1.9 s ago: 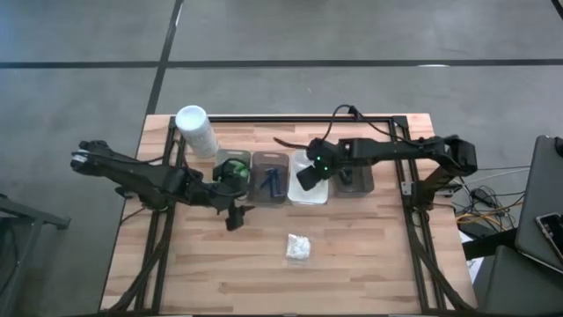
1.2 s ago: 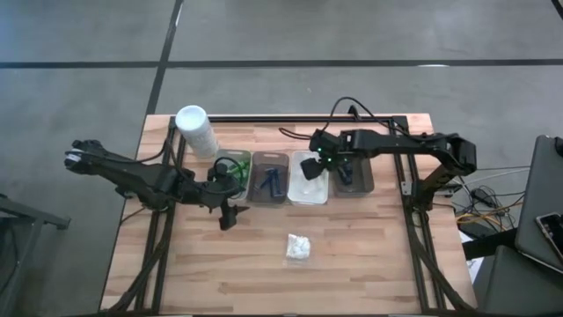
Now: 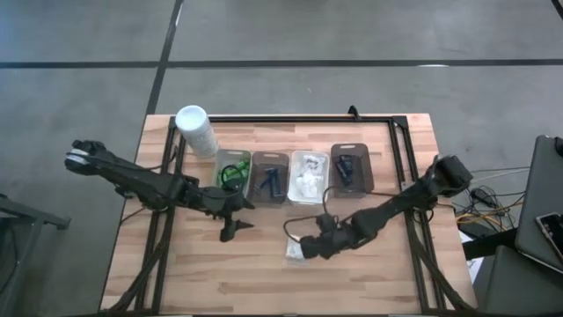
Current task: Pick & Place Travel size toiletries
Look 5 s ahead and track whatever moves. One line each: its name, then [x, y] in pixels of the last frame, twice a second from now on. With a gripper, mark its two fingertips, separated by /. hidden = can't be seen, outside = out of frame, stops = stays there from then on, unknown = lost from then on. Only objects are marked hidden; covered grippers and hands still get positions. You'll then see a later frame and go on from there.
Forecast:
white toiletry packet in clear wrap: [298, 249] [297, 249] [297, 244] [300, 233] [304, 222] [306, 202] [306, 182] stops
robot's left gripper: [255, 208]/[254, 225] [252, 211]/[251, 228] [254, 227]/[252, 243] [262, 230]/[260, 246] [255, 204]/[256, 221] [247, 183]/[249, 200] [245, 183]/[248, 200] [245, 184]/[248, 200] [245, 183]/[248, 199] [245, 183]/[249, 198] [252, 191]/[252, 206]
robot's right gripper: [306, 249]/[318, 248] [296, 255]/[310, 254] [293, 250]/[304, 249] [297, 249]/[300, 249] [295, 241]/[295, 241] [315, 190]/[316, 190] [311, 181]/[312, 181] [304, 190]/[311, 189] [306, 190]/[319, 185] [297, 213]/[307, 198] [297, 247]/[297, 224]

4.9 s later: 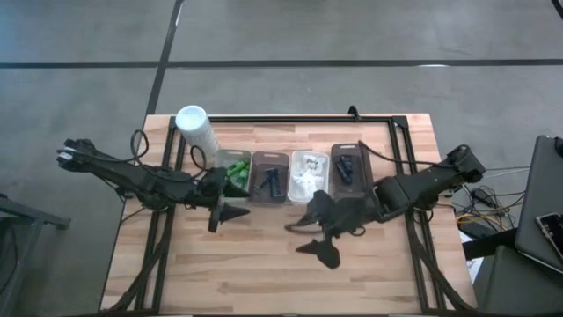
robot's left gripper: [250, 195]/[249, 210] [250, 170]/[249, 184] [237, 166]/[234, 179] [230, 165]/[228, 177] [228, 167]/[227, 179] [227, 175]/[228, 186] stops
robot's right gripper: [296, 250]/[297, 226] [319, 218]/[315, 198] [352, 200]/[344, 182] [367, 199]/[357, 181] [367, 200]/[357, 181] [366, 200]/[357, 182] [378, 179]/[369, 162] [385, 162]/[379, 146] [367, 178]/[368, 156] [357, 187]/[357, 167] [356, 188]/[356, 169]

